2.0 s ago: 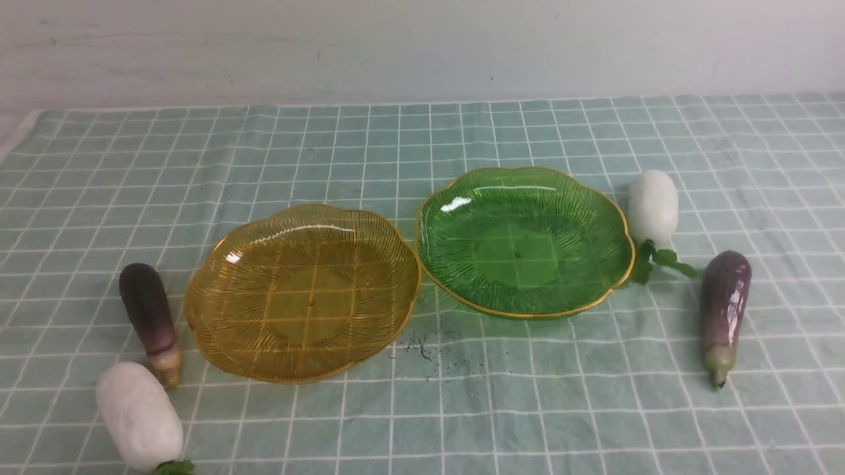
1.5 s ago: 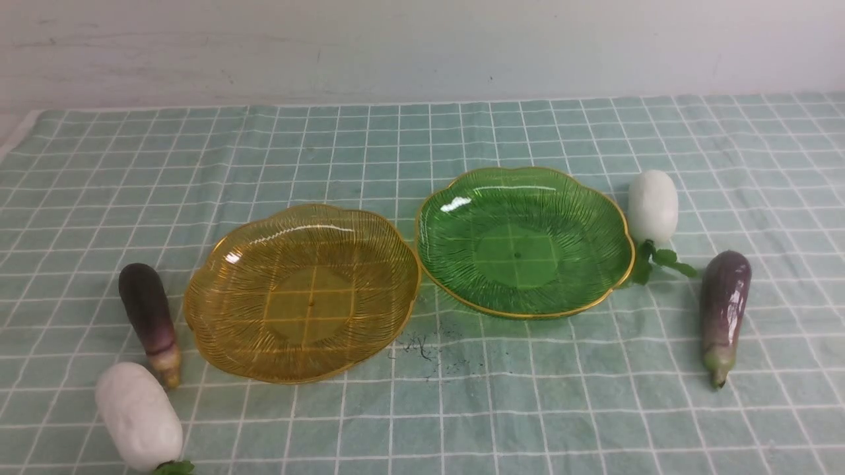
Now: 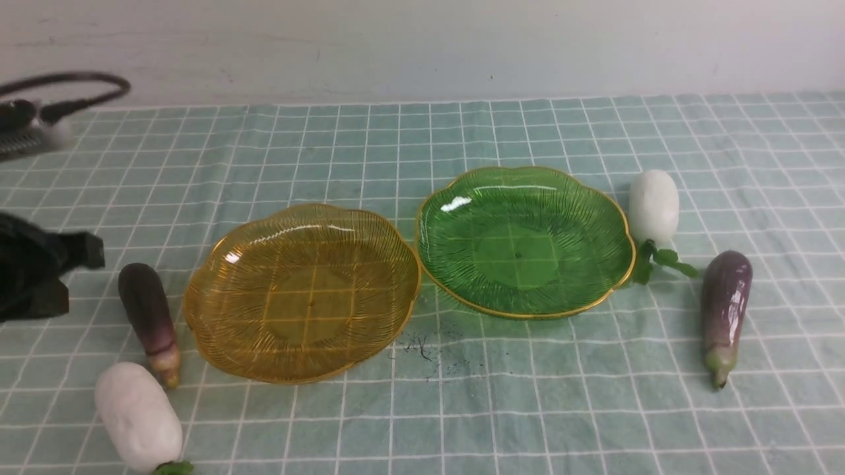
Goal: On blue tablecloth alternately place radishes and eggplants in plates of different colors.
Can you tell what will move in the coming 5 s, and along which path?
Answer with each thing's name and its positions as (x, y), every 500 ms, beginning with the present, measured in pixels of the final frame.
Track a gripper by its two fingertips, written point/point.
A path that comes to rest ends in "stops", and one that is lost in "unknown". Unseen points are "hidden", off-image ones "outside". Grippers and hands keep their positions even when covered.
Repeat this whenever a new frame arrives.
dark eggplant with tan stem: (149, 321) (149, 321) (149, 321) (120, 223) (289, 235) (288, 284) (273, 289) (274, 291) (260, 294) stops
purple eggplant with green stem: (723, 314) (723, 314) (723, 314) (723, 314) (723, 314) (670, 282) (538, 203) (388, 239) (305, 283) (290, 289) (289, 288)
white radish with green leaves: (143, 422) (143, 422) (143, 422) (116, 435) (114, 438) (116, 435) (116, 435) (116, 435) (116, 435) (116, 435) (160, 387)
robot's left gripper: (48, 286)/(51, 285) (98, 264)/(109, 260) (114, 314)/(166, 295) (112, 204)/(145, 195) (288, 207)/(317, 208) (256, 247)/(306, 250) (178, 183)/(178, 183) (58, 331)/(59, 331) (41, 396)/(42, 396) (44, 454)/(112, 401) (71, 454)/(125, 408)
robot's right gripper: outside outside (834, 348)/(834, 348) outside (748, 293)/(778, 301) (710, 320)/(746, 328) (574, 189)/(602, 196) (350, 255)/(377, 257) (358, 232)/(403, 232) (436, 56)/(436, 56) (442, 66)/(442, 66)

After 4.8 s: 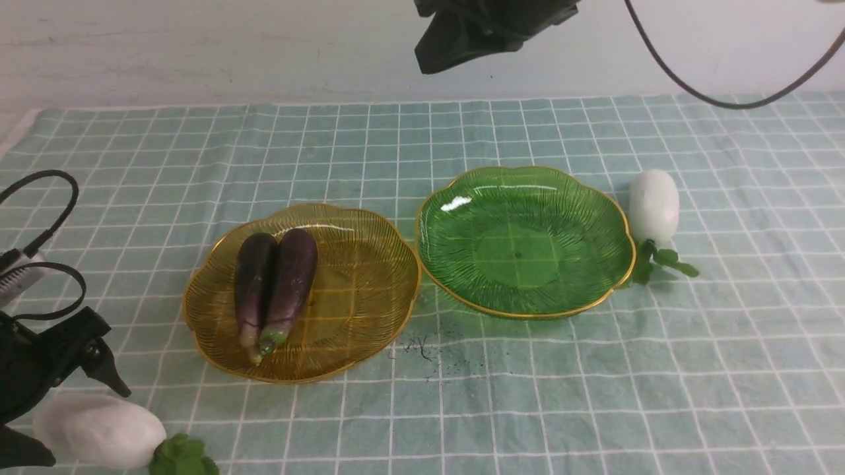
white radish with green leaves: (116, 435) (225, 314) (334, 192) (403, 167) (446, 205) (489, 243) (496, 250) stops
white radish with green leaves: (655, 220) (655, 220) (655, 220) (656, 222) (657, 226) (659, 229) (621, 234) (573, 239) (556, 241) stops
robot's left gripper: (59, 457)/(125, 398) (48, 385)/(103, 353) (267, 114)/(314, 95) (479, 166)/(521, 158) (466, 211)/(509, 203) (441, 188)/(472, 183) (394, 51)/(394, 51) (231, 159)/(231, 159) (57, 299)/(57, 299) (96, 287)/(96, 287) (98, 336)/(98, 336)
robot's right gripper: (424, 65)/(424, 65) (543, 34)/(543, 34) (727, 94)/(732, 95) (660, 177)/(704, 189) (638, 192)/(680, 206) (628, 200)/(658, 213) (632, 122)/(666, 134) (543, 181)/(590, 194) outside outside outside

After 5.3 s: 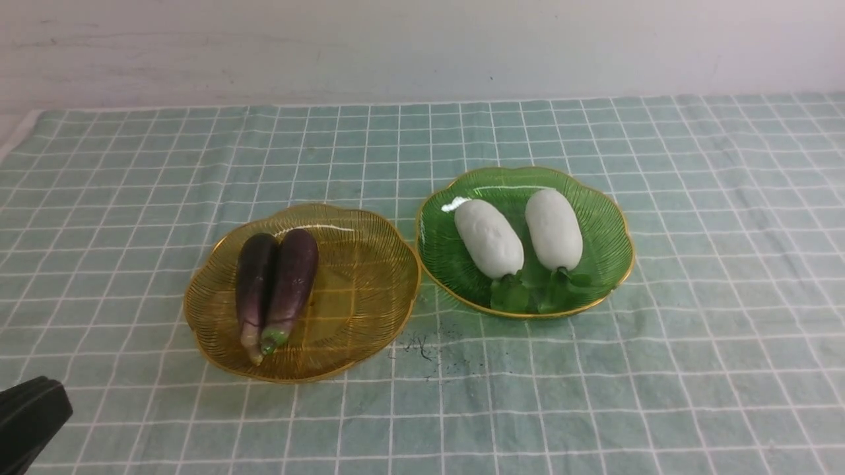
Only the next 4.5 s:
robot's left gripper: (61, 395)/(61, 395) (46, 411)/(46, 411) (39, 459)/(39, 459) outside stops

